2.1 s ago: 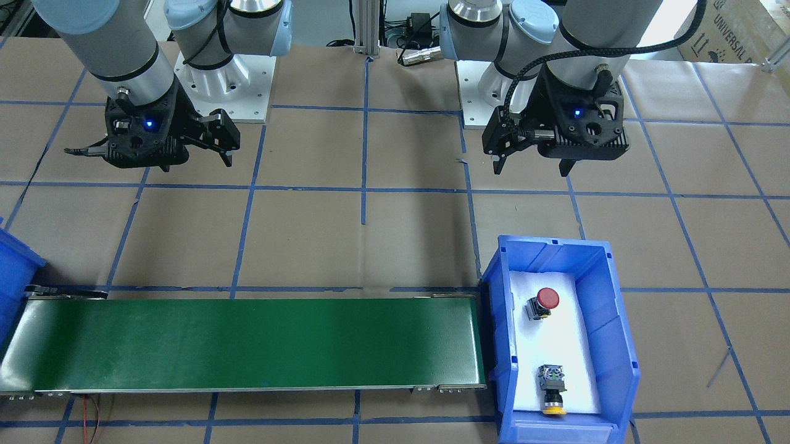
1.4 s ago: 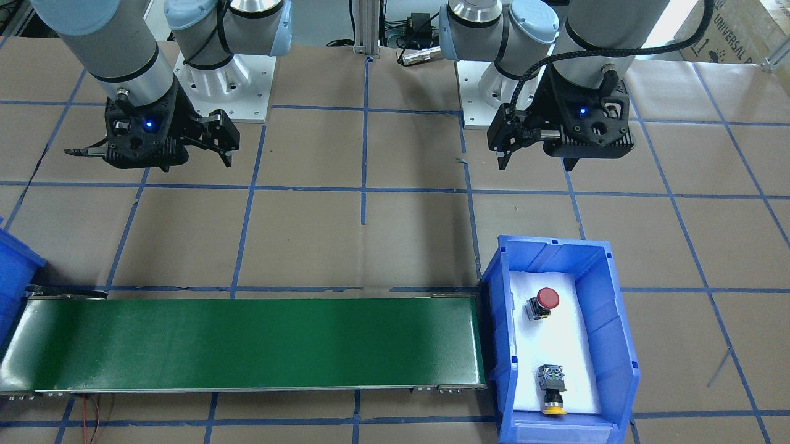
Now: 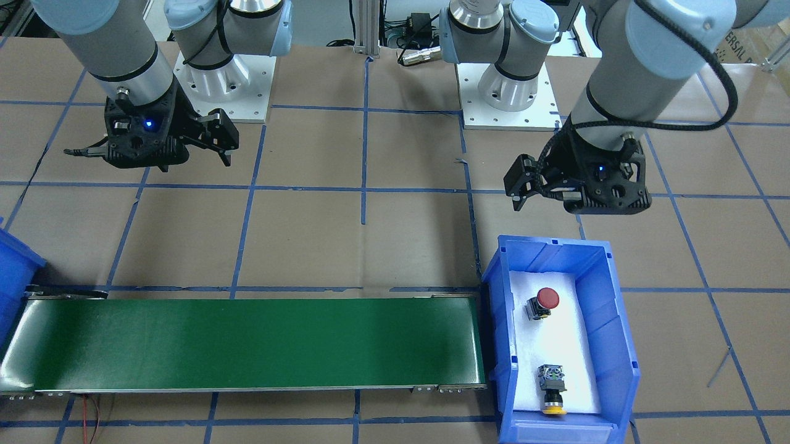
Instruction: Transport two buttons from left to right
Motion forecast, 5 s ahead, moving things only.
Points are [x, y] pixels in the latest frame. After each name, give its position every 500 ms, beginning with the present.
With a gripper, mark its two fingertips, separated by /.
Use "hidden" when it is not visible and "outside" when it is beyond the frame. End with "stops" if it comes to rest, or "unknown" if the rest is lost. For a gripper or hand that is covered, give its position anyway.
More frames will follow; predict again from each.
red push button: [543, 303] [543, 303] [543, 303] [543, 303] [545, 304] [546, 304] [551, 296] [559, 281] [542, 281] [506, 292] [470, 303]
robot's left gripper: [579, 226]/[523, 226] [585, 261]/[534, 263] [576, 288]/[529, 292] [570, 297]/[524, 301] [564, 296]/[523, 301] [552, 300]/[534, 302] [559, 302]/[540, 304] [567, 282]/[548, 284] [554, 259]/[533, 262] [519, 256]/[498, 258] [484, 291]/[462, 292]

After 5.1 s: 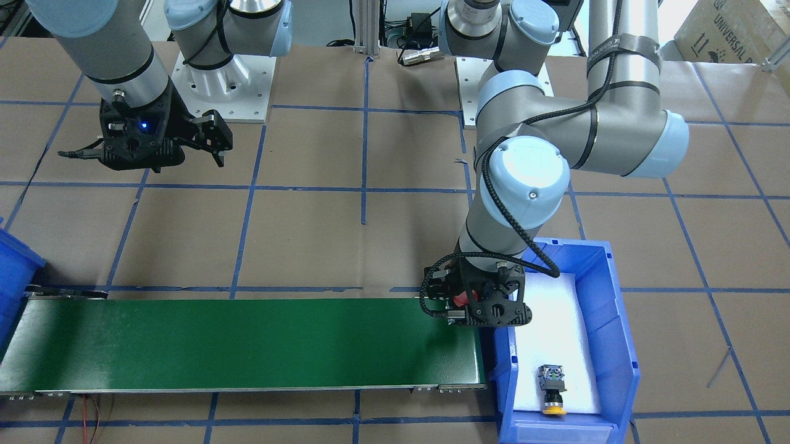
red push button: [459, 306] [454, 323] [448, 339] [440, 342] [431, 341] [423, 341] [415, 342] [406, 342] [398, 342] [390, 342] [381, 342]
robot's left gripper: [472, 301]/[451, 301] [458, 335]/[437, 337] [456, 338]/[436, 339] [465, 330]/[426, 331] [475, 313]/[421, 314] [489, 269]/[433, 270] [532, 224]/[475, 225] [560, 272]/[501, 268] [576, 315]/[518, 309] [597, 336]/[542, 333] [584, 352]/[532, 351]

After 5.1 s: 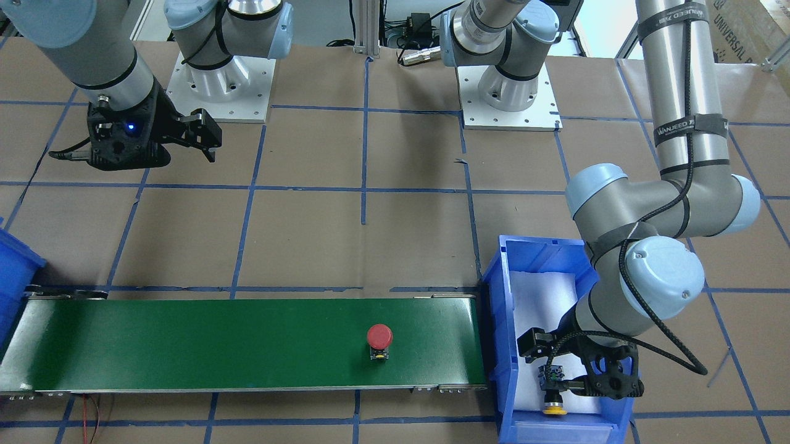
red push button: [379, 342] [370, 342] [362, 342] [353, 342] [345, 342] [337, 342] [330, 342] [322, 343] [313, 343] [305, 343] [296, 343]
yellow push button: [552, 388] [552, 388] [552, 388] [553, 388] [553, 387] [555, 383] [557, 371] [561, 341] [538, 314] [511, 289] [484, 263]
robot's left gripper: [580, 357]/[529, 356] [577, 363]/[527, 363] [578, 368]/[529, 368] [580, 371]/[532, 372] [576, 372]/[535, 372] [564, 369]/[543, 369] [568, 356]/[547, 356] [571, 316]/[549, 317] [569, 269]/[547, 270] [542, 234]/[519, 235] [498, 242]/[475, 242]
robot's right gripper: [212, 159]/[156, 163] [211, 159]/[156, 165] [225, 155]/[170, 161] [239, 157]/[185, 158] [239, 157]/[185, 158] [240, 156]/[186, 158] [240, 157]/[186, 158] [236, 167]/[181, 168] [226, 222]/[165, 220] [225, 242]/[163, 241] [229, 242]/[169, 242]

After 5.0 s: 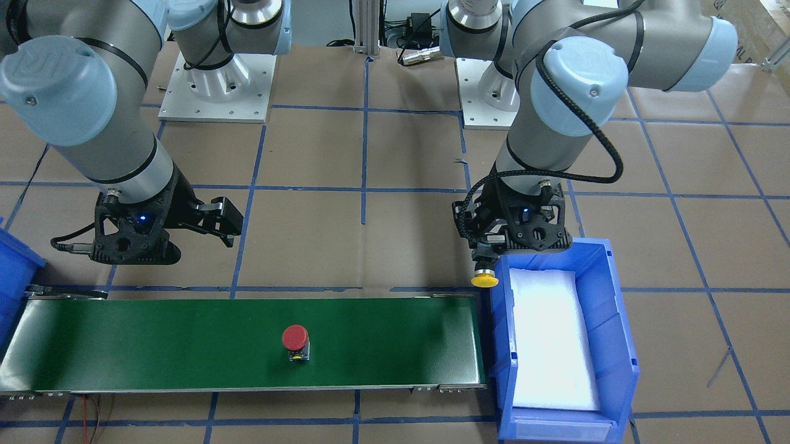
red push button: [296, 343] [288, 343] [279, 343] [271, 343] [264, 343] [257, 344] [249, 344] [239, 344] [230, 344] [133, 307] [37, 271]
yellow push button: [484, 263] [462, 299] [446, 326] [444, 332] [442, 334] [441, 334] [437, 334] [429, 334] [421, 333] [414, 334] [407, 334]
robot's left gripper: [498, 242]/[475, 242] [466, 286]/[443, 285] [460, 306]/[437, 307] [456, 313]/[434, 315] [455, 315]/[434, 318] [455, 315]/[434, 317] [466, 310]/[426, 315] [501, 261]/[446, 265] [549, 174]/[491, 173] [568, 130]/[508, 129] [581, 139]/[518, 139]
robot's right gripper: [229, 242]/[169, 242] [225, 248]/[164, 247] [232, 258]/[172, 258] [241, 283]/[185, 283] [258, 294]/[203, 292] [264, 306]/[210, 304] [264, 322]/[210, 320] [263, 337]/[209, 336] [242, 347]/[205, 346] [203, 329]/[178, 329] [52, 268]/[22, 271]

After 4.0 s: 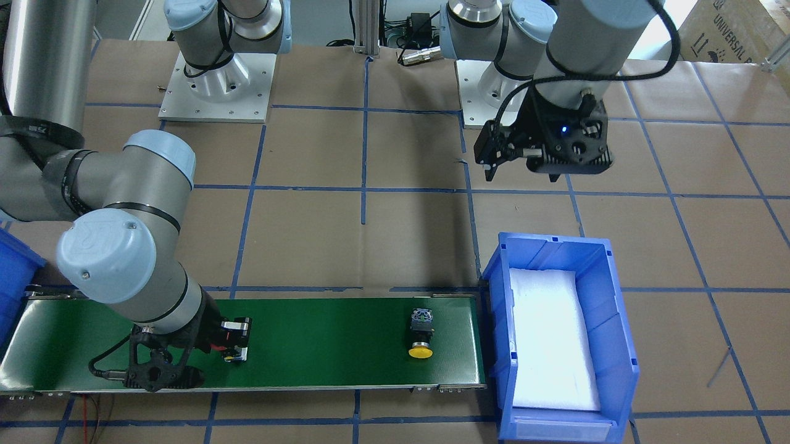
red push button: [230, 344] [133, 307] [37, 271] hidden hidden hidden hidden hidden hidden hidden hidden
yellow push button: [421, 333] [414, 334] [407, 334] [400, 334] [392, 334] [385, 334] [378, 334] [371, 334] [365, 334] [359, 334] [351, 334]
robot's left gripper: [549, 174]/[491, 173] [568, 130]/[508, 129] [581, 139]/[518, 139] [590, 148]/[531, 150] [586, 153]/[529, 155] [564, 156]/[507, 155] [557, 159]/[501, 155] [570, 155]/[513, 154] [561, 155]/[505, 153] stops
robot's right gripper: [242, 347]/[205, 346] [203, 329]/[178, 329] [52, 268]/[22, 271] outside outside outside outside outside outside outside [101, 248]/[30, 247]

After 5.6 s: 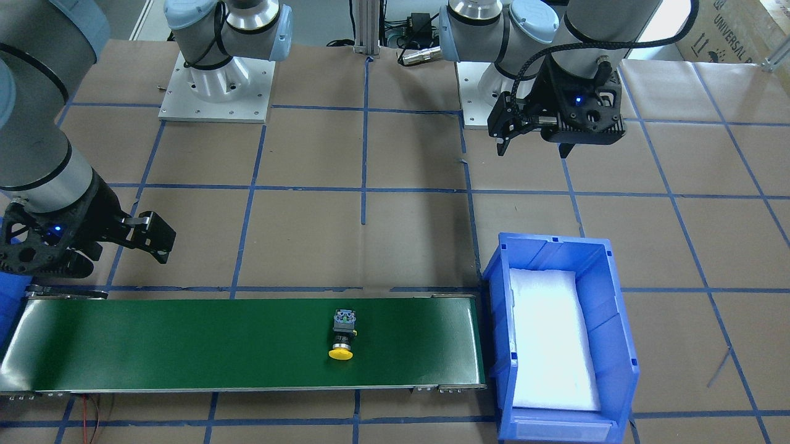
yellow push button: [343, 334] [336, 334] [329, 334] [323, 334] [317, 334] [311, 334] [304, 335] [296, 335] [289, 335] [283, 336] [276, 337]
robot's right gripper: [163, 259]/[102, 255] [186, 255]/[128, 250] [191, 255]/[133, 250] [196, 258]/[140, 255] [201, 261]/[144, 258] [233, 273]/[174, 271] [247, 281]/[189, 279] [281, 297]/[226, 293] [294, 314]/[240, 309] [297, 328]/[245, 323] [297, 328]/[251, 323]

